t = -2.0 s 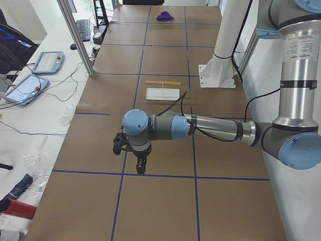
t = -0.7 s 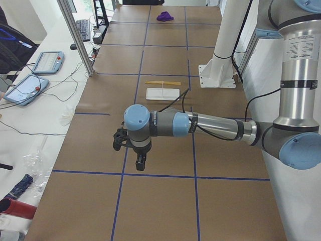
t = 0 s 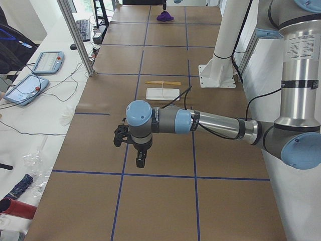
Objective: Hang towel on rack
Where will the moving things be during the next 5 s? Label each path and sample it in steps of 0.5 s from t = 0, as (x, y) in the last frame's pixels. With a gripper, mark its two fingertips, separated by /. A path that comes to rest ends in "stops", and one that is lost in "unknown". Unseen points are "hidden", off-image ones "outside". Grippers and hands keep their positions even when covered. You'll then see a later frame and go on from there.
purple towel: (165, 17) (165, 17) (165, 17) (164, 17) (159, 15) (147, 11) (135, 7) (131, 18) (134, 25) (140, 30) (146, 35)
left gripper: (140, 167)/(140, 164) (139, 165)/(140, 162) (139, 165)/(139, 162) (138, 163)/(139, 160) (134, 159)/(135, 157) (125, 151)/(127, 148) (117, 142)/(118, 139) (117, 130)/(116, 127) (121, 109)/(120, 106) (128, 85)/(126, 82) (134, 61)/(132, 59)
right gripper: (165, 10)/(165, 9) (166, 13)/(166, 12) (167, 15)/(167, 14) (166, 14)/(166, 13) (161, 11)/(161, 10) (150, 7)/(150, 6) (139, 2)/(139, 1) (137, 12)/(136, 11) (141, 20)/(140, 19) (148, 25)/(146, 24) (154, 30)/(152, 29)

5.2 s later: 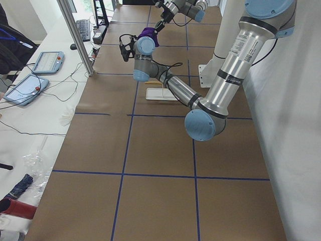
purple towel: (148, 37) (154, 37) (157, 38) (158, 38) (158, 38) (157, 41) (153, 51) (148, 62) (147, 64) (147, 63) (155, 59)
left gripper: (136, 52)/(134, 51) (143, 46)/(141, 45) (148, 43)/(144, 42) (149, 43)/(146, 42) (149, 42)/(147, 42) (149, 42)/(148, 42) (149, 42)/(148, 42) (149, 43)/(148, 42) (149, 43)/(148, 42) (149, 43)/(148, 43) (155, 41)/(154, 40)
right gripper: (156, 32)/(154, 31) (161, 33)/(159, 32) (164, 34)/(162, 33) (165, 34)/(163, 33) (165, 34)/(163, 33) (165, 34)/(163, 33) (166, 34)/(162, 33) (166, 34)/(161, 33) (167, 30)/(161, 29) (167, 25)/(161, 24) (165, 17)/(160, 15)

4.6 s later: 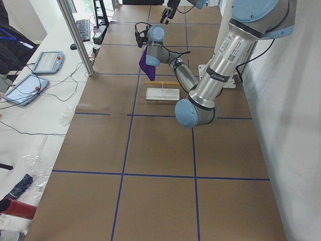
purple towel: (147, 63) (158, 58) (162, 59) (163, 65) (163, 71) (162, 80) (160, 86) (160, 89) stops
left gripper: (149, 43)/(148, 43) (157, 40)/(156, 39) (160, 43)/(159, 42) (161, 50)/(160, 48) (161, 57)/(160, 56) (158, 78)/(157, 77) (156, 92)/(155, 90) (155, 93)/(153, 86) (146, 95)/(145, 89) (133, 98)/(133, 95) (128, 129)/(128, 126)
right gripper: (167, 24)/(161, 23) (164, 15)/(159, 13) (163, 11)/(160, 8) (164, 9)/(162, 7) (165, 7)/(164, 5) (164, 6)/(164, 4) (163, 5)/(162, 3) (163, 5)/(162, 3) (162, 5)/(162, 3) (162, 5)/(162, 3) outside

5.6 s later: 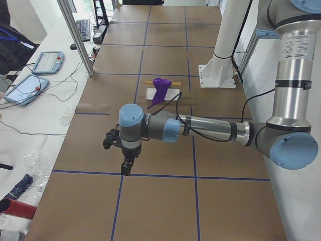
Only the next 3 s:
left gripper: (125, 176)/(125, 172) (132, 178)/(132, 174) (138, 180)/(138, 176) stops

